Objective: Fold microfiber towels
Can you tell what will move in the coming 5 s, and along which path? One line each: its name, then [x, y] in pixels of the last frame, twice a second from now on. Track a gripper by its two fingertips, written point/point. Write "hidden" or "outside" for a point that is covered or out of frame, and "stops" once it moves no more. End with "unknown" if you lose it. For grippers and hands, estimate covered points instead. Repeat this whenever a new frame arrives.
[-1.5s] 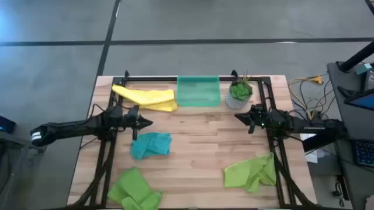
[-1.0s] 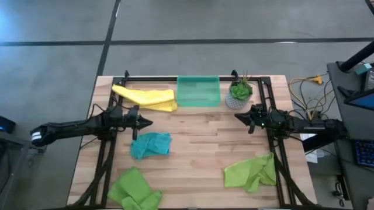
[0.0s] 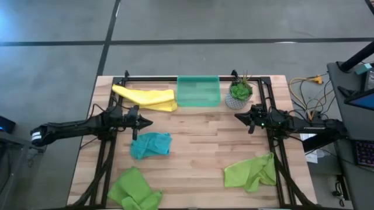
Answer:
robot's left gripper: [153, 125]/[153, 125] [153, 125]/[153, 125] [153, 125]/[153, 125] [153, 125]/[153, 125] [153, 124]/[153, 124] [141, 103]/[141, 103] [109, 87]/[109, 87] [134, 107]/[134, 107] [155, 142]/[155, 142] [164, 155]/[164, 155] [167, 156]/[167, 156]
robot's right gripper: [234, 115]/[234, 115] [234, 115]/[234, 115] [236, 109]/[236, 109] [249, 100]/[249, 100] [254, 81]/[254, 81] [192, 134]/[192, 134] [185, 145]/[185, 145] [219, 164]/[219, 164] [246, 158]/[246, 158] [253, 156]/[253, 155] [255, 158]/[254, 151]

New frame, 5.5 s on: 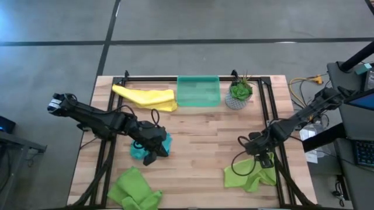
light green microfiber towel: [251, 173] [251, 173] [251, 172] [228, 166] [209, 145] [201, 132] [200, 128] [200, 126] [199, 123] [201, 127] [199, 122]
robot's left gripper: [168, 156]/[168, 156] [168, 156]/[168, 156] [169, 155]/[169, 155] [177, 150]/[177, 150] [185, 136]/[185, 137] [189, 114]/[190, 126] [197, 107]/[202, 119] [191, 99]/[199, 108] [189, 101]/[195, 107] [192, 113]/[195, 119] [185, 117]/[189, 123]
robot's right gripper: [256, 161]/[254, 156] [255, 162]/[254, 158] [249, 162]/[249, 162] [224, 148]/[224, 148] [206, 127]/[206, 127] [203, 116]/[203, 116] [201, 111]/[201, 111] [201, 110]/[201, 110] [200, 108]/[200, 108] [202, 108]/[202, 108] [203, 109]/[203, 109]

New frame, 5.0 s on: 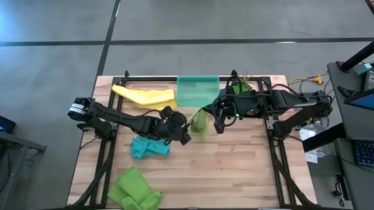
light green microfiber towel: [199, 122] [200, 126] [198, 127] [195, 142] [204, 177] [205, 152] [206, 126] [206, 133] [206, 141] [205, 174] [207, 173]
robot's left gripper: [185, 117]/[189, 123] [183, 122]/[183, 122] [170, 122]/[170, 122] [168, 144]/[168, 144] [174, 178]/[174, 178] [180, 137]/[180, 137] [175, 144]/[175, 144] [173, 118]/[173, 118] [174, 134]/[174, 134] [171, 159]/[171, 159] [178, 149]/[178, 149]
robot's right gripper: [203, 109]/[203, 109] [205, 110]/[205, 110] [214, 113]/[214, 113] [227, 138]/[227, 138] [242, 183]/[242, 183] [240, 139]/[240, 139] [238, 150]/[238, 150] [239, 131]/[239, 131] [239, 143]/[239, 143] [241, 175]/[241, 175] [236, 154]/[236, 154]

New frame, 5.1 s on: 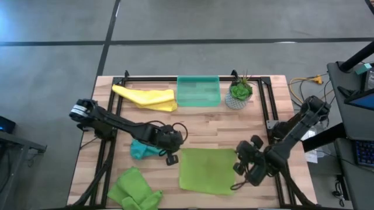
light green microfiber towel: [208, 170] [207, 165] [206, 155] stops
robot's left gripper: [179, 148]/[179, 148] [181, 136]/[181, 136] [177, 128]/[177, 128] [174, 121]/[177, 126] [175, 155]/[174, 162] [179, 173]/[179, 181] [187, 174]/[188, 181] [187, 173]/[189, 180] [186, 174]/[187, 181] stops
robot's right gripper: [235, 151]/[235, 151] [232, 139]/[232, 139] [231, 129]/[231, 129] [228, 123]/[231, 120] [236, 174]/[236, 170] [238, 181]/[239, 178] [234, 185]/[237, 179] [231, 187]/[235, 181] [231, 180]/[235, 175] [231, 179]/[235, 174] [235, 173]/[237, 170]

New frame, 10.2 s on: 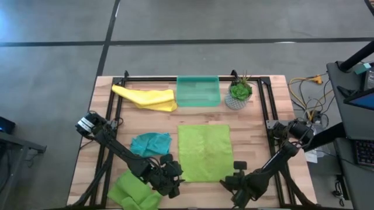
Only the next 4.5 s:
robot's left gripper: [183, 172]/[185, 179] [181, 177]/[182, 185] [184, 177]/[184, 185] [181, 174]/[182, 181] [180, 175]/[180, 175] [178, 180]/[178, 180] [176, 182]/[176, 182] [177, 169]/[177, 169] [179, 154]/[179, 154] [178, 145]/[178, 145]
robot's right gripper: [233, 179]/[233, 178] [234, 177]/[234, 177] [231, 181]/[231, 181] [230, 183]/[230, 183] [230, 183]/[230, 183] [231, 185]/[231, 185] [233, 182]/[233, 182] [230, 168]/[230, 168] [230, 160]/[230, 160] [229, 149]/[229, 149]

